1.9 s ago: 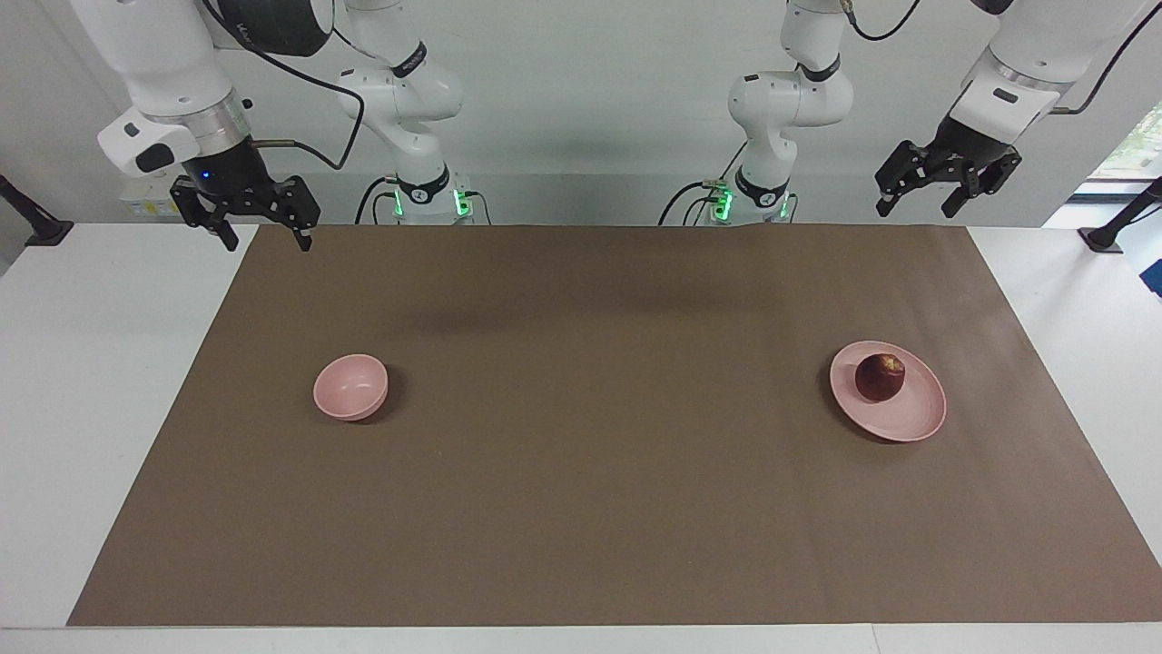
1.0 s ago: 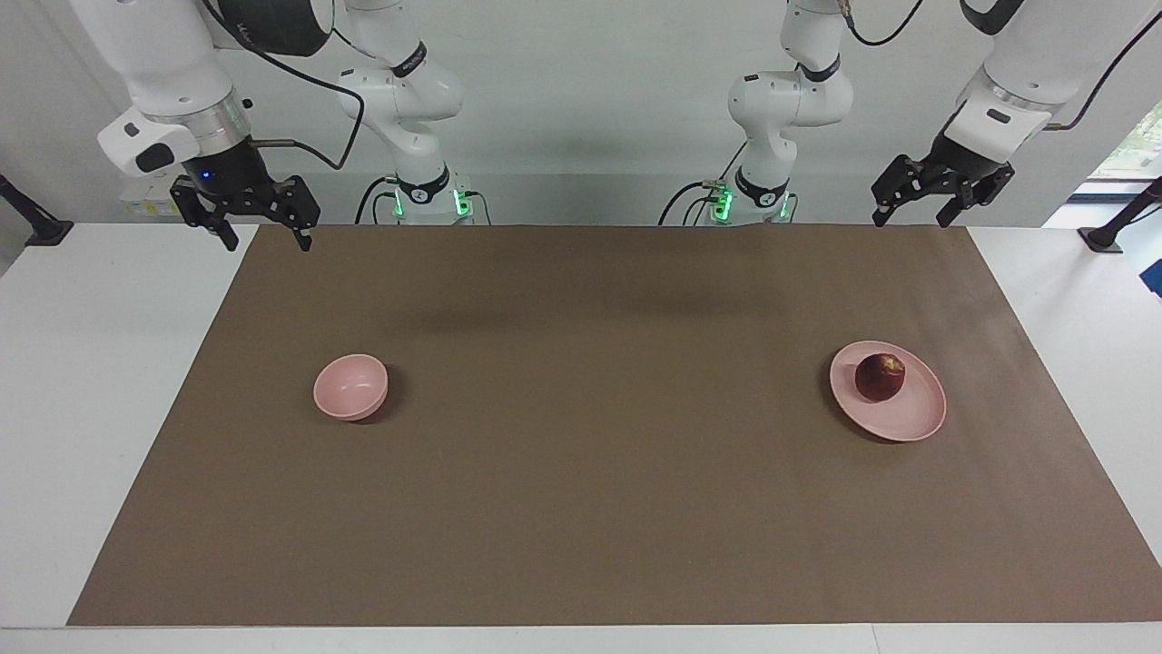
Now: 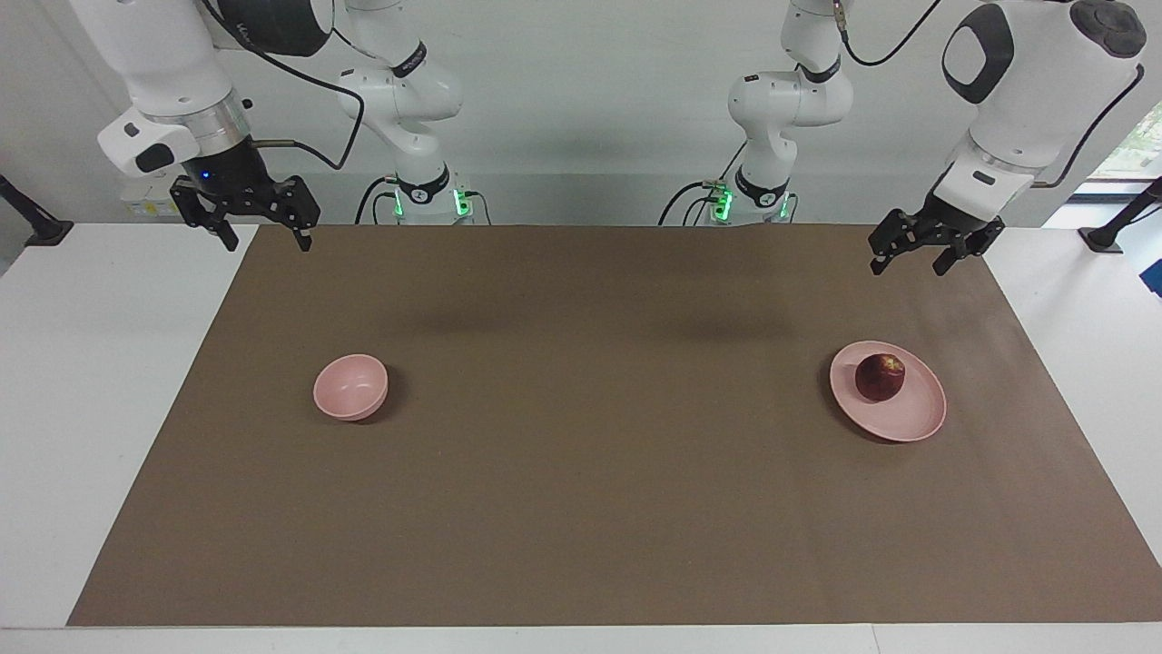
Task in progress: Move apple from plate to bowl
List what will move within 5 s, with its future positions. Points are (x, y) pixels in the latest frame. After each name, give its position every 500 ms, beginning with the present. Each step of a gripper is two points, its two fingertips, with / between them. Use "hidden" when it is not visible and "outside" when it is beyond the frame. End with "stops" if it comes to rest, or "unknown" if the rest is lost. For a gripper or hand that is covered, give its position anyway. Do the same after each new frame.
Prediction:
dark red apple: (881, 376) (881, 376) (881, 376) (881, 376) (880, 376) (879, 378) (908, 371) (930, 323) (918, 291) (852, 279) (751, 249)
robot's left gripper: (881, 288)/(938, 289) (882, 317)/(937, 319) (875, 344)/(928, 346) (870, 373)/(920, 376) (856, 380)/(905, 383) (858, 384)/(897, 387) (882, 377)/(923, 380) (902, 330)/(948, 336) (901, 293)/(948, 298) (826, 281)/(859, 288) (737, 245)/(759, 254)
robot's right gripper: (232, 243)/(301, 244) (234, 243)/(303, 244) (254, 244)/(322, 243) (260, 241)/(327, 240) (261, 242)/(328, 240) (262, 242)/(329, 241) (265, 242)/(331, 240) (291, 242)/(353, 237) (344, 233)/(397, 226) (406, 219)/(454, 221) (456, 201)/(493, 216)

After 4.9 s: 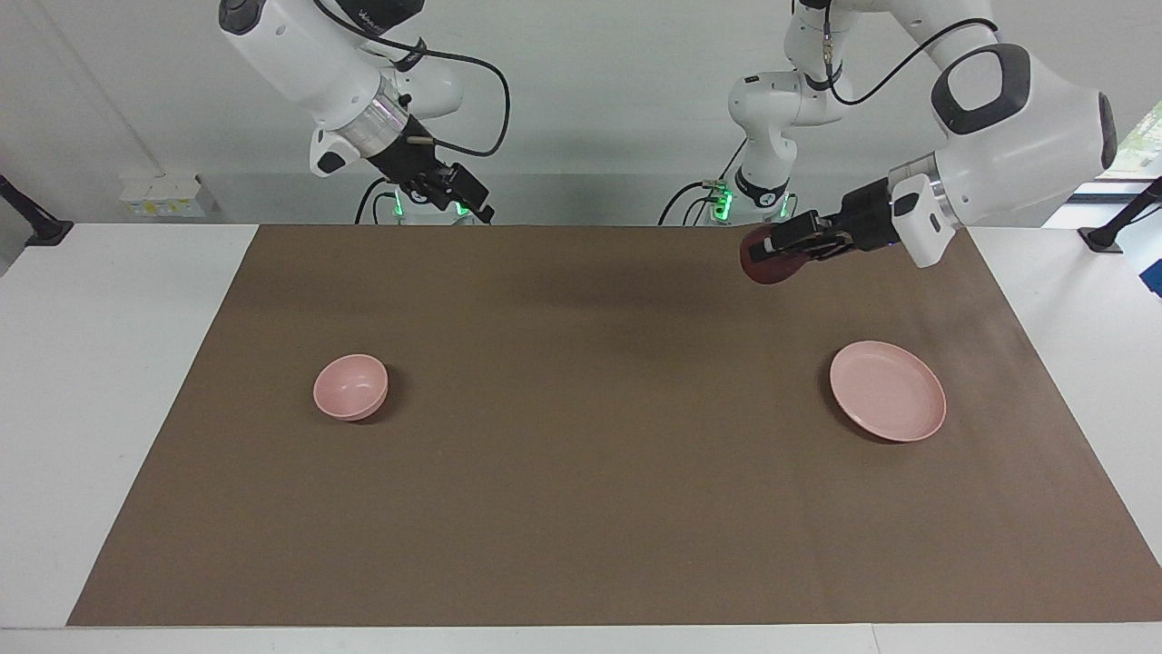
dark red apple: (770, 254) (678, 228) (608, 217) (566, 206) (549, 208) (526, 197) (516, 192) (511, 190) (500, 194) (473, 209) (423, 245)
robot's left gripper: (754, 256)/(778, 262) (672, 215)/(685, 236) (599, 207)/(603, 235) (546, 188)/(550, 219) (528, 193)/(533, 225) (514, 181)/(517, 213) (500, 174)/(503, 207) (498, 176)/(502, 211) (519, 197)/(528, 240) (600, 259)/(618, 293) (678, 298)/(710, 322)
robot's right gripper: (448, 204)/(488, 216) (479, 200)/(504, 226) (510, 195)/(518, 234) (519, 198)/(520, 246) (513, 178)/(516, 227) (513, 173)/(519, 220) (520, 175)/(526, 215) (519, 177)/(525, 215) (518, 177)/(525, 214) (466, 202)/(476, 233) (409, 247)/(434, 267)

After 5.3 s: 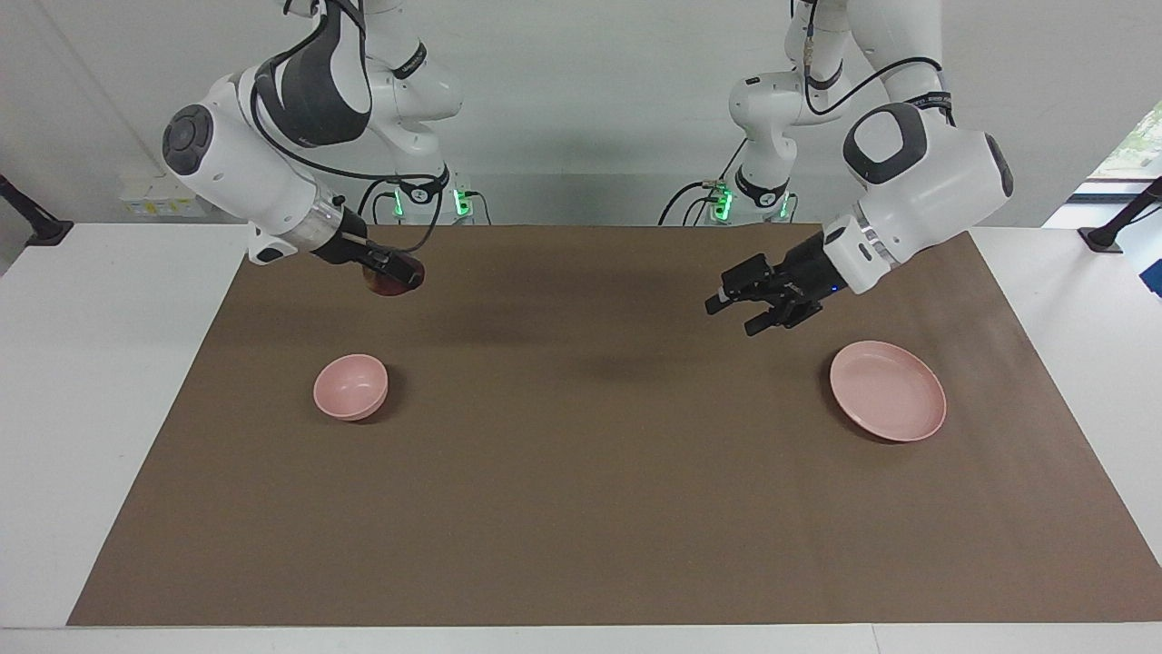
dark red apple: (390, 271) (335, 334) (336, 353) (341, 370) (344, 377) (345, 381) stops
robot's left gripper: (716, 314)/(754, 333) (806, 330)/(859, 337) (869, 305)/(934, 304) (900, 274)/(966, 271) (910, 247)/(975, 247) (889, 234)/(950, 237) stops
robot's right gripper: (370, 275)/(404, 288) (315, 335)/(359, 341) (312, 373)/(355, 378) (321, 372)/(363, 376) (324, 373)/(365, 378) (323, 375)/(367, 380) (318, 374)/(369, 380) (305, 365)/(361, 371) (269, 277)/(333, 285) (241, 180)/(308, 187) (239, 185)/(306, 190)

